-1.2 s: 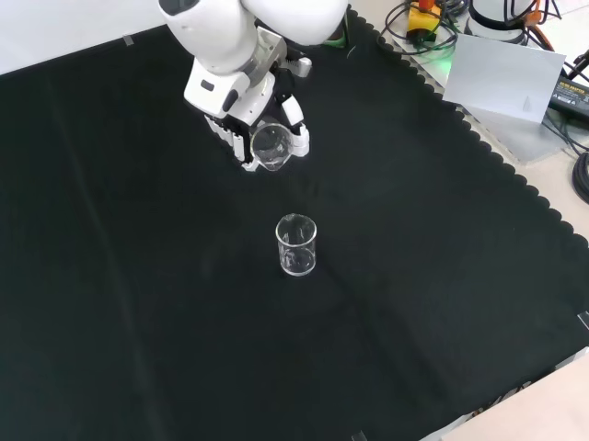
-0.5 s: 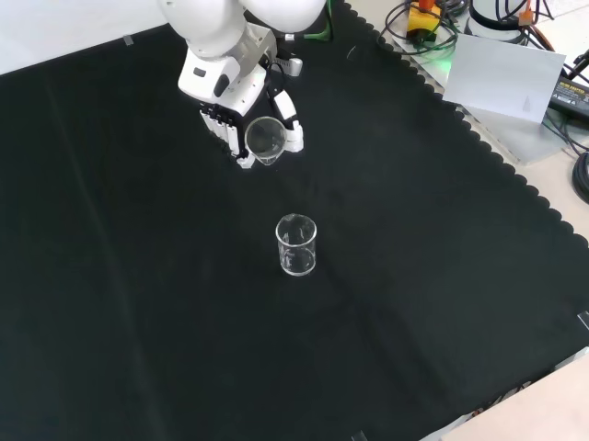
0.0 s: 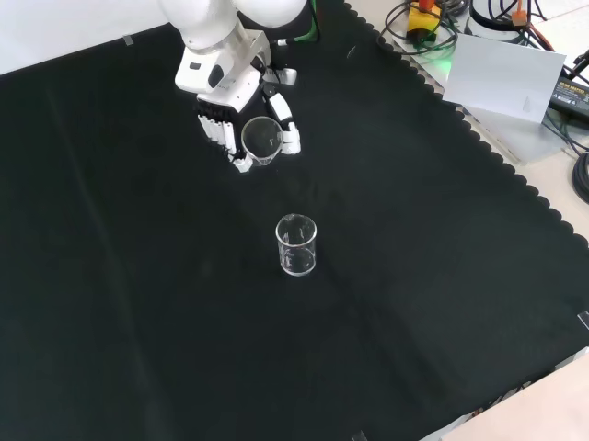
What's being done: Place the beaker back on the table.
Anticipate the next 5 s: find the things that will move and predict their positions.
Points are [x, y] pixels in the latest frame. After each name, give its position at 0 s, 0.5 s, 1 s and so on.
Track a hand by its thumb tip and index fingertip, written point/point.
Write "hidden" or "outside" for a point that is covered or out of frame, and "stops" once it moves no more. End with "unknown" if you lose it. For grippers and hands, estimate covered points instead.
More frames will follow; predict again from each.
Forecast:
clear glass beaker: [262, 141] [260, 152] [258, 163] [257, 175] [257, 182] [257, 184] [259, 187] [259, 187] [256, 188] [251, 188] [250, 188]
white five-fingered robot hand: [287, 151]/[248, 169] [286, 160]/[245, 177] [285, 171]/[244, 186] [283, 183]/[243, 196] [283, 191]/[242, 203] [283, 193]/[242, 205] [284, 196]/[243, 208] [285, 195]/[244, 208] [281, 192]/[235, 205] [276, 188]/[225, 203] [277, 173]/[220, 184]

